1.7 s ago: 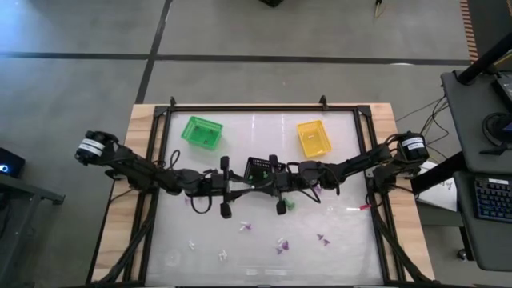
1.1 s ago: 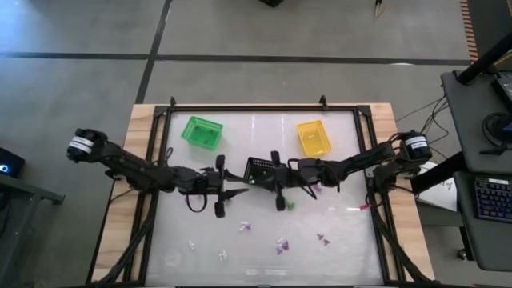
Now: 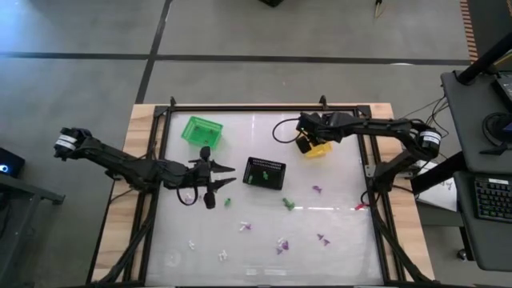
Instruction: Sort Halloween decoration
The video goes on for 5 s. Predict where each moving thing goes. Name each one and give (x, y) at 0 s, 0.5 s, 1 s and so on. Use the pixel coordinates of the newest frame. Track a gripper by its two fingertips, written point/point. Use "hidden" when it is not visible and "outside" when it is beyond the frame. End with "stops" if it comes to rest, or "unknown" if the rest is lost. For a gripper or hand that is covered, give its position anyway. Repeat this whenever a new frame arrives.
robot's left gripper: (235, 171)/(236, 178) (230, 176)/(231, 182) (211, 189)/(213, 195) (207, 193)/(208, 198) (208, 193)/(209, 196) (212, 193)/(212, 193) (231, 188)/(231, 188) (239, 183)/(239, 183) (244, 183)/(244, 183) stops
robot's right gripper: (314, 137)/(316, 136) (305, 139)/(311, 136) (299, 145)/(304, 141) (298, 145)/(303, 141) (297, 145)/(302, 141) (297, 145)/(302, 141) (277, 157)/(280, 151) (255, 182)/(255, 175) (244, 185)/(245, 179) stops

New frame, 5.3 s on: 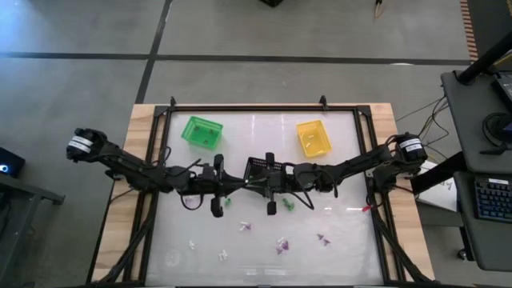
robot's left gripper: (247, 183)/(247, 183) (248, 185)/(248, 185) (248, 184)/(248, 186) (247, 183)/(247, 188) (245, 183)/(246, 188) (243, 184)/(244, 186) (222, 169)/(223, 170) (206, 169)/(207, 171) (204, 161)/(207, 166) stops

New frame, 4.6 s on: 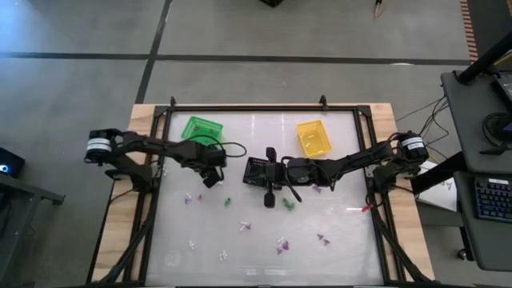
robot's left gripper: (203, 163)/(206, 168) (205, 162)/(208, 167) (207, 167)/(207, 167) (213, 166)/(213, 166) (234, 171)/(234, 171) (240, 183)/(240, 183) (240, 183)/(240, 183) (241, 180)/(241, 180) (241, 183)/(241, 183) (245, 184)/(245, 184) (249, 183)/(249, 183)

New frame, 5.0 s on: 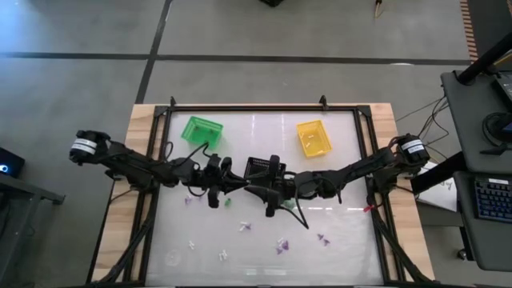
robot's left gripper: (249, 183)/(249, 183) (249, 184)/(249, 184) (249, 184)/(249, 184) (249, 181)/(248, 187) (249, 184)/(247, 191) (248, 174)/(247, 180) (245, 169)/(245, 176) (242, 167)/(242, 174) (239, 177)/(239, 184) (228, 191)/(231, 197) (227, 194)/(231, 201)
robot's right gripper: (245, 186)/(245, 178) (245, 186)/(245, 178) (245, 184)/(245, 180) (245, 183)/(246, 180) (246, 182)/(246, 182) (247, 176)/(247, 176) (267, 148)/(267, 148) (312, 136)/(313, 136) (304, 141)/(309, 138) (296, 148)/(300, 145) (295, 152)/(299, 149)

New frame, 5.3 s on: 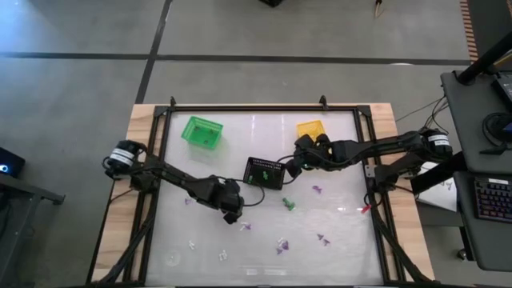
robot's left gripper: (226, 196)/(229, 201) (227, 197)/(228, 198) (258, 183)/(258, 184) (262, 167)/(262, 169) (261, 168)/(262, 175) (250, 187)/(250, 195) (239, 187)/(238, 195) (239, 177)/(239, 185) (239, 174)/(240, 182) (239, 174)/(240, 182) (230, 170)/(230, 178)
robot's right gripper: (294, 153)/(298, 150) (294, 153)/(298, 150) (293, 155)/(296, 152) (293, 162)/(296, 159) (293, 179)/(296, 175) (304, 190)/(307, 187) (319, 185)/(322, 183) (315, 186)/(319, 184) (315, 187)/(318, 185) (314, 187)/(315, 187) (309, 179)/(309, 179)

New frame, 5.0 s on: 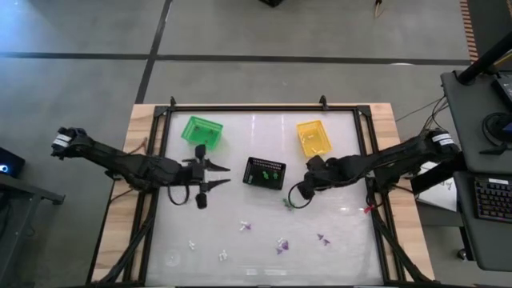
small purple decoration: hidden hidden (244, 135) (222, 130) (216, 135) (210, 139) (206, 142) stops
robot's left gripper: (230, 170)/(230, 178) (216, 156)/(218, 164) (209, 149)/(211, 157) (207, 148)/(209, 156) (207, 148)/(209, 156) (208, 153)/(210, 160) (215, 177)/(216, 184) (215, 187)/(216, 193) (218, 180)/(218, 186) stops
robot's right gripper: (309, 179)/(309, 179) (290, 154)/(290, 154) (245, 135)/(245, 135) (220, 127)/(221, 127) (209, 134)/(210, 131) (221, 138)/(224, 132) (253, 160)/(255, 155) (270, 167)/(271, 163) stops

